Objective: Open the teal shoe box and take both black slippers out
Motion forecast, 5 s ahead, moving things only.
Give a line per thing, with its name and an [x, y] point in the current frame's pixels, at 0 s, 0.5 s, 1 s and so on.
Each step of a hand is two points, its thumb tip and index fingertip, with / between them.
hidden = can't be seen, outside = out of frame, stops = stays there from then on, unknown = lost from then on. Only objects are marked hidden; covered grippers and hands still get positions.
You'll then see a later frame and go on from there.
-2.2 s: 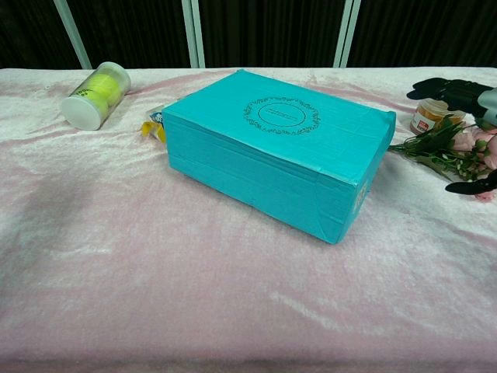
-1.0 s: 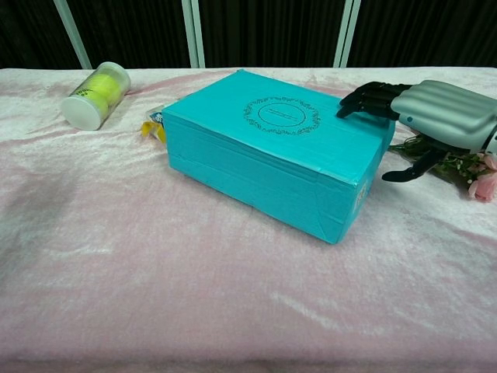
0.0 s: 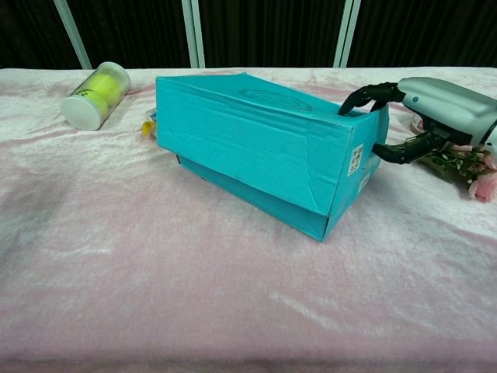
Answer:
teal shoe box: [274, 146] [281, 122] [299, 113] [306, 113] [309, 113] [312, 125] [313, 125] [313, 125] [313, 125] [313, 125] [301, 132]
left robot hand: outside outside outside outside outside outside outside [116, 124]/[166, 57] [248, 143]/[290, 85] [280, 165]/[317, 113] [282, 163]/[312, 118]
right robot hand: [373, 148]/[339, 113] [379, 137]/[367, 106] [392, 105]/[403, 91] [410, 80]/[421, 80] [429, 58]/[435, 72] outside outside outside outside outside outside

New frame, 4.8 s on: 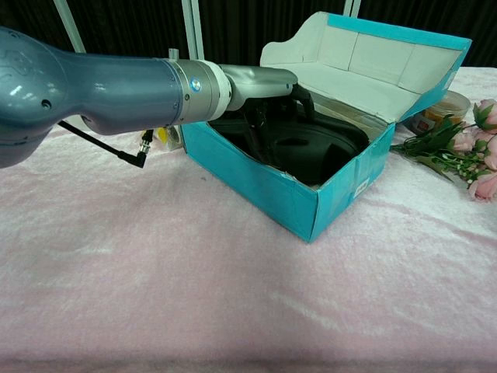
teal shoe box: [313, 126] [283, 141] stops
black slipper: [287, 152] [280, 141] [285, 103] [266, 47] [124, 58] [78, 133] [68, 151] stops
black slipper: [287, 128] [273, 132] [273, 135] [273, 135] [273, 135] [273, 135] [273, 135] [273, 135] [273, 136] [273, 139] [280, 115]
left robot hand: [278, 168]/[311, 120] [289, 155]/[312, 113] [285, 99]/[312, 60] [253, 37]/[281, 0] [121, 54]/[149, 13] [104, 125]/[118, 77] [152, 110]/[172, 38] [228, 127]/[250, 68] [253, 140]/[274, 90] [266, 143]/[283, 115] [266, 117]/[280, 88]

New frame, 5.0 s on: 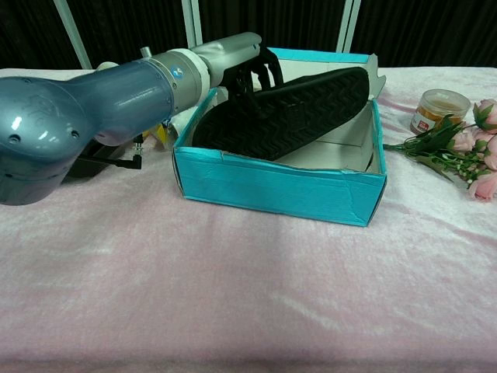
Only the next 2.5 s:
black slipper: [280, 115] [287, 51] [135, 125] [125, 131] [112, 145] [110, 160]
left robot hand: [266, 117]/[280, 88] [264, 34]/[278, 0] [124, 110]/[138, 78] [96, 140]/[110, 96] [81, 158]/[91, 95] [76, 179]/[78, 89]

